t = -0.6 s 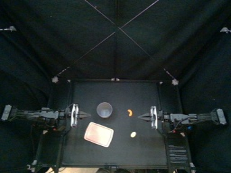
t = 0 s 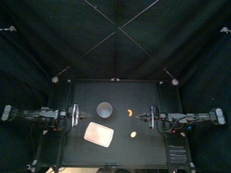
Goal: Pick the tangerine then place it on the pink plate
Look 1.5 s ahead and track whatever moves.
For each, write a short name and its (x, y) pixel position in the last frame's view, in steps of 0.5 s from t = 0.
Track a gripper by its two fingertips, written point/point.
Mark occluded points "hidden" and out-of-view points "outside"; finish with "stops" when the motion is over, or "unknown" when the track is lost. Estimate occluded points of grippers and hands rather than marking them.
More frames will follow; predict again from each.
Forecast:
right gripper: (136, 117)/(136, 116) (133, 115)/(134, 110) (130, 116)/(128, 112) (131, 116)/(127, 111)

